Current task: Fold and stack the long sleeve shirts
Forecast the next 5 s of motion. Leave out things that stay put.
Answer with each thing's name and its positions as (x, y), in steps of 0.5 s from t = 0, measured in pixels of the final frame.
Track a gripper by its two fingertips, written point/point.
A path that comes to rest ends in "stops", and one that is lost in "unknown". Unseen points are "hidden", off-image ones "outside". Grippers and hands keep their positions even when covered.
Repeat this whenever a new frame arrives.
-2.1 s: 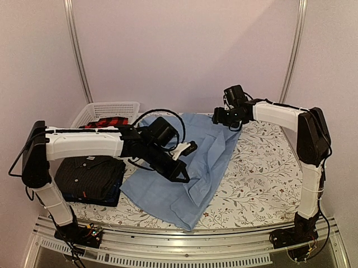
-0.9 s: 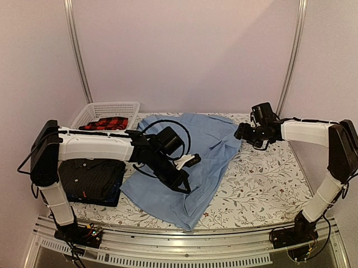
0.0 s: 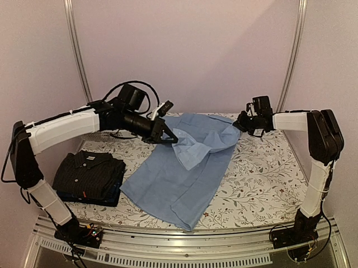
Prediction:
robot's left gripper: (177, 141)/(177, 141) (157, 108)/(157, 108) (152, 107)/(152, 107) (164, 138)/(164, 138) (172, 167)/(172, 166) (177, 188)/(177, 188) (179, 193)/(179, 193) (180, 192)/(180, 192) (179, 192)/(179, 192) (179, 193)/(180, 192) (179, 196)/(180, 195)
robot's right gripper: (234, 124)/(234, 124) (224, 111)/(229, 118) (223, 124)/(225, 126) (216, 136)/(216, 136) (216, 134)/(217, 135) (225, 128)/(228, 130) (229, 139)/(236, 145) (228, 137)/(235, 142) (226, 143)/(230, 146) (225, 138)/(225, 138) (222, 138)/(222, 138)

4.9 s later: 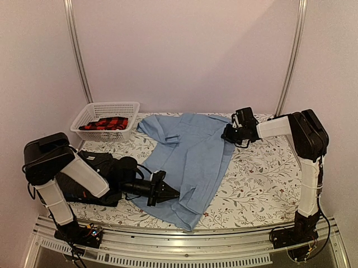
light blue long sleeve shirt: (182, 164) (182, 164) (182, 164) (183, 163) (184, 163) (191, 162) (201, 162) (201, 162) (201, 162) (201, 162) (205, 162)
robot's left gripper: (179, 196)/(180, 194) (180, 200)/(181, 197) (179, 175)/(182, 172) (181, 179)/(184, 178) (186, 183)/(189, 183) (197, 191)/(200, 192) (227, 184)/(229, 183) (206, 173)/(210, 172) (176, 180)/(179, 180) (166, 194)/(169, 194) (172, 200)/(175, 200)
robot's right gripper: (222, 136)/(222, 136) (221, 137)/(224, 138) (227, 131)/(230, 133) (219, 127)/(220, 128) (228, 128)/(230, 129) (228, 121)/(232, 125) (236, 121)/(242, 125) (229, 164)/(235, 167) (233, 203)/(238, 205) (236, 207)/(241, 209) (252, 201)/(258, 204)

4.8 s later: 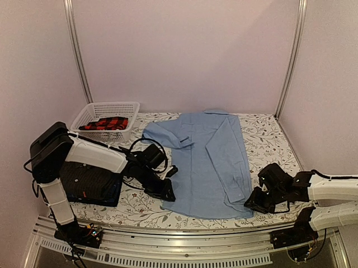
robot's left gripper: (172, 200)/(174, 200) (172, 182)/(176, 182) (166, 143)/(171, 142) (169, 142)/(179, 142) (174, 145)/(185, 145) (176, 149)/(176, 149) (171, 140)/(171, 140) (166, 144)/(166, 144) (164, 151)/(164, 151) stops
robot's right gripper: (245, 204)/(251, 207) (244, 178)/(251, 182) (210, 144)/(220, 146) (206, 137)/(216, 137) (208, 138)/(219, 138) (206, 137)/(216, 136) (198, 132)/(209, 128) (182, 149)/(189, 137) (173, 151)/(178, 137) (168, 160)/(171, 148) (172, 151)/(172, 150)

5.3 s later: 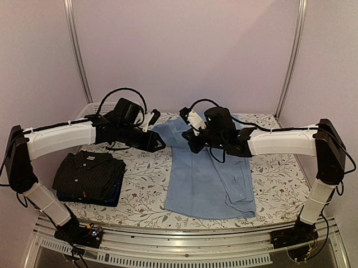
light blue long sleeve shirt: (207, 164) (208, 165) (208, 165) (208, 165) (204, 163) (199, 161) (192, 165) (192, 164) (196, 157) (204, 154) (208, 156)
robot's left gripper: (158, 145)/(165, 146) (149, 144)/(157, 144) (153, 170)/(161, 170) (161, 188)/(167, 188) (165, 203)/(167, 203) (152, 195)/(152, 195) (145, 202)/(145, 202) (144, 203)/(144, 203) (151, 196)/(151, 196) (173, 193)/(173, 193) (187, 199)/(187, 199)
robot's right gripper: (183, 135)/(183, 135) (223, 121)/(223, 121) (238, 142)/(238, 142) (237, 155)/(237, 155) (236, 154)/(237, 154) (227, 151)/(227, 151) (223, 141)/(223, 141) (218, 109)/(218, 109) (225, 83)/(225, 83) (252, 72)/(252, 72) (265, 74)/(265, 74)

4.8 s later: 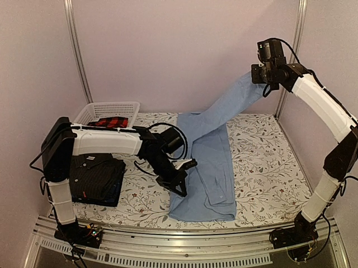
light blue long sleeve shirt: (208, 155) (208, 156) (208, 161) (204, 168) stops
robot's left gripper: (186, 196)/(186, 196) (187, 202)/(187, 202) (187, 202)/(194, 203) (171, 167)/(177, 164) (180, 149)/(185, 146) (196, 130)/(199, 127) (202, 130)/(205, 127) (208, 120)/(210, 119) (207, 121)/(209, 120) (207, 124)/(209, 123) (196, 117)/(198, 115)
robot's right gripper: (262, 73)/(263, 73) (262, 76)/(262, 76) (254, 89)/(254, 89) (218, 121)/(218, 121) (248, 96)/(248, 96) (239, 93)/(239, 93) (227, 102)/(227, 102) (213, 98)/(213, 98) (214, 79)/(214, 79) (227, 82)/(227, 82) (231, 85)/(231, 85)

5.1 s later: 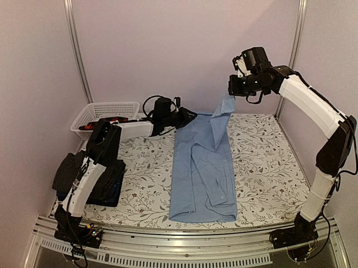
robot's left gripper: (194, 117)/(196, 115) (172, 120)/(175, 117) (165, 137)/(170, 133) (171, 166)/(177, 164) (171, 176)/(177, 175) (174, 177)/(178, 177) (176, 179)/(177, 179) (177, 181)/(177, 181) (179, 186)/(179, 186) (175, 190)/(176, 191) (169, 168)/(174, 167)
robot's right gripper: (228, 90)/(228, 90) (194, 145)/(194, 145) (184, 173)/(195, 167) (210, 164)/(221, 163) (215, 159)/(225, 161) (216, 159)/(226, 161) (216, 159)/(226, 161) (220, 157)/(230, 159) (219, 146)/(229, 149) (214, 136)/(223, 137) (208, 131)/(216, 132)

